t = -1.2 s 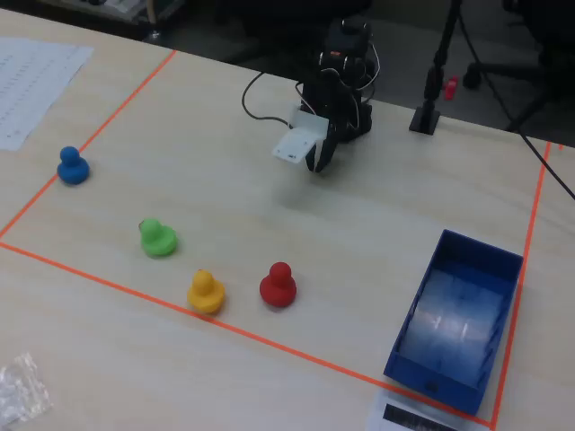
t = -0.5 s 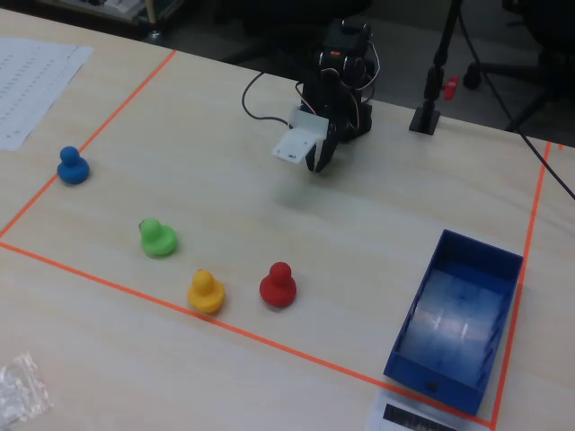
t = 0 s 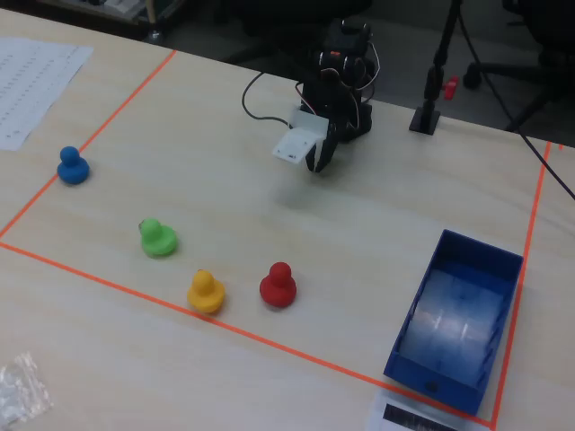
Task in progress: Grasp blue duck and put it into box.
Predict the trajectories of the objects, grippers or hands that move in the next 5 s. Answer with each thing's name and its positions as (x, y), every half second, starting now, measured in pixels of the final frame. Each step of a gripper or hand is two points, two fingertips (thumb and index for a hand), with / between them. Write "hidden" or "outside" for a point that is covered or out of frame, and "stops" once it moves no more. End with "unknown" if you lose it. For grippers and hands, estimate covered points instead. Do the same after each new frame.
human hand: outside outside outside outside outside outside (573, 170)/(567, 178) (573, 174)/(550, 184) (562, 204)/(537, 202) (556, 232)/(534, 227) (552, 229)/(537, 235)
gripper: (313, 171)/(313, 171) (313, 171)/(313, 171) (314, 172)/(314, 172) (318, 172)/(318, 172) (265, 153)/(278, 161) (104, 66)/(112, 85) (67, 115)/(67, 137) (50, 117)/(44, 138) (52, 125)/(44, 144) (66, 151)/(59, 171) (64, 160)/(59, 176)

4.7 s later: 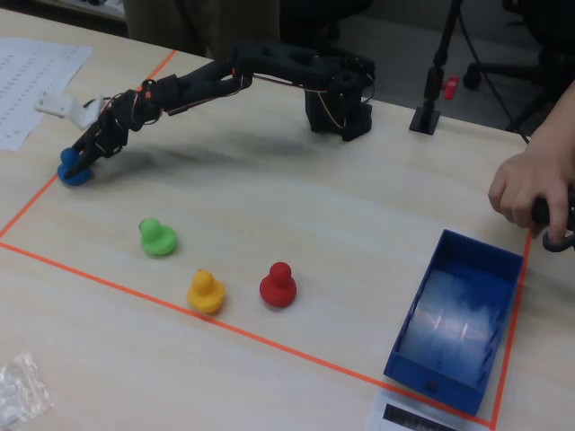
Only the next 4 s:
blue rubber duck: (74, 168) (73, 169) (153, 164) (287, 173) (453, 210) (484, 248) (467, 277) stops
human hand: (555, 242)/(534, 236) (550, 220)/(539, 233) outside outside outside outside outside outside outside
gripper: (66, 157)/(59, 176) (64, 159)/(62, 164) (105, 147)/(102, 149) (274, 184)/(277, 186) (441, 220)/(447, 221) (471, 251)/(482, 253) (432, 236)/(434, 236) (336, 179)/(336, 179) (310, 181)/(310, 181)

